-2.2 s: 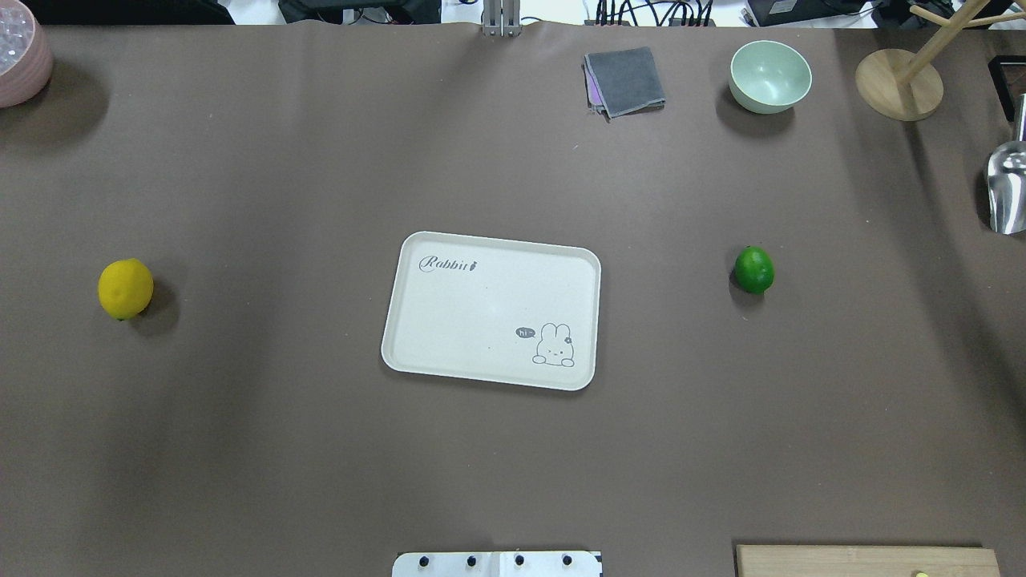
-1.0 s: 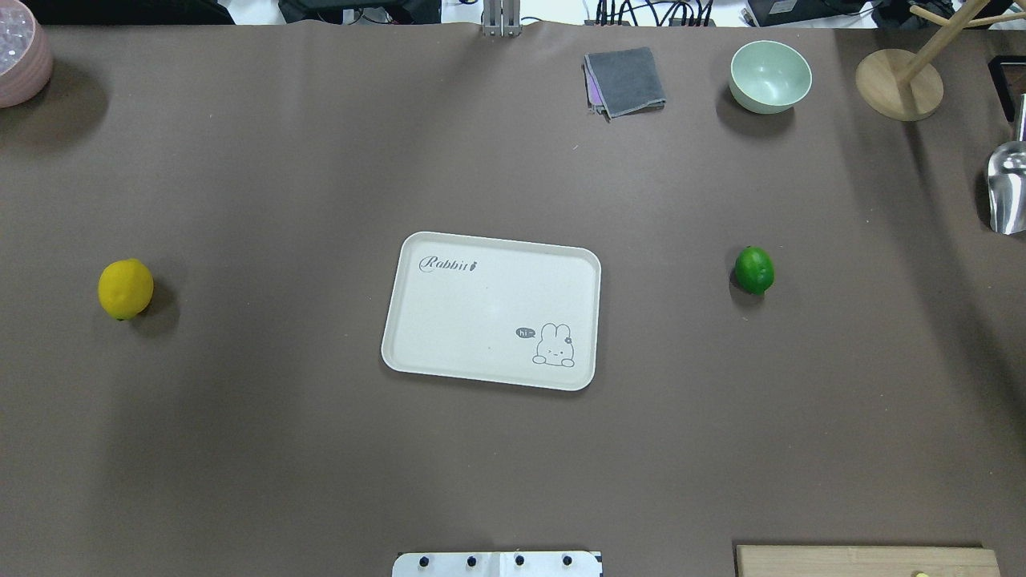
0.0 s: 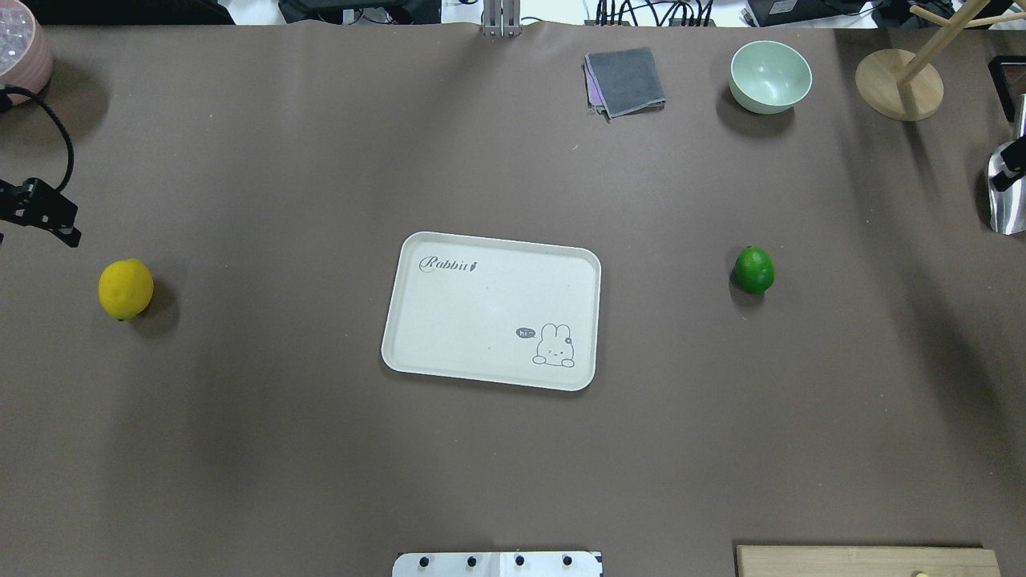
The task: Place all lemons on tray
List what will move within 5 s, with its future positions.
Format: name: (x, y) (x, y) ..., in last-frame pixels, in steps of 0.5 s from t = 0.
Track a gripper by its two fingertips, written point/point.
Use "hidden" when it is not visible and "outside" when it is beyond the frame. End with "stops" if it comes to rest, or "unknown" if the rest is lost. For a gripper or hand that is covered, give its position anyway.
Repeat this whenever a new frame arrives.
yellow lemon: (125, 288) (125, 288) (125, 288) (125, 288) (126, 290) (124, 290) (98, 256) (86, 184) (152, 154) (257, 181) (345, 227)
green lime: (753, 269) (753, 269) (753, 269) (753, 269) (753, 269) (753, 269) (754, 270) (757, 270) (757, 262) (745, 229) (728, 210)
robot's left gripper: (1, 243)/(73, 241) (41, 256)/(106, 256) (68, 270)/(129, 269) (91, 279)/(149, 276) (102, 281)/(148, 279) (107, 283)/(146, 280) (73, 251)/(114, 248) (57, 170)/(103, 167) (128, 148)/(177, 143) (236, 176)/(284, 167) (324, 229)/(367, 213)
robot's right gripper: (999, 187)/outside (888, 183)/(950, 183) (800, 200)/(858, 198) (745, 222)/(799, 219) (732, 249)/(786, 246) (732, 257)/(785, 255) (734, 269)/(783, 267) (733, 280)/(774, 279) (738, 271)/(769, 272) (724, 235)/(755, 238) (707, 217)/(737, 218)

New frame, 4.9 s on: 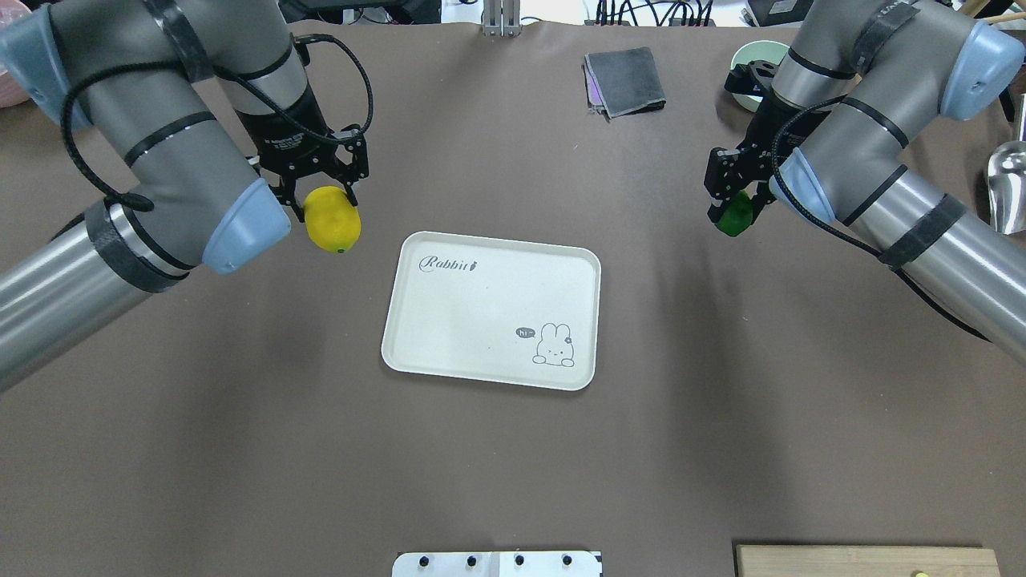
yellow lemon: (332, 218) (394, 262) (435, 296) (457, 323) stops
green lime: (734, 213) (705, 197) (671, 207) (646, 214) (621, 226) (593, 242) (565, 262) (537, 277) (513, 287) (523, 274) (539, 268)
robot's left gripper: (308, 218)/(352, 204) (369, 265)/(409, 245) (415, 303)/(450, 278) (436, 330)/(468, 301) (429, 335)/(475, 294) (339, 297)/(395, 263) (147, 257)/(215, 238) outside/(61, 240) outside outside outside
robot's right gripper: (712, 221)/(743, 222) (684, 205)/(713, 204) (651, 214)/(678, 212) (626, 223)/(652, 219) (614, 227)/(639, 221) (588, 243)/(612, 234) (550, 273)/(574, 261) (547, 259)/(587, 238) (613, 184)/(659, 172) (742, 153)/(794, 151) (870, 174)/(925, 174)

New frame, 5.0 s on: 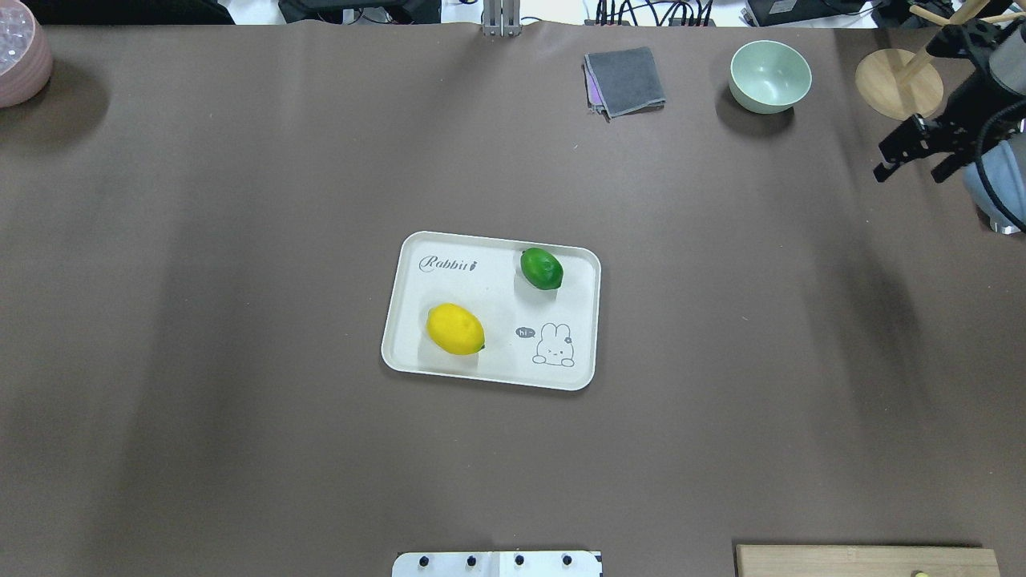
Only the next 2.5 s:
green lime: (540, 268) (536, 267) (523, 278) stops
robot's right gripper: (876, 178)/(931, 178) (955, 235)/(1013, 236) outside outside stops

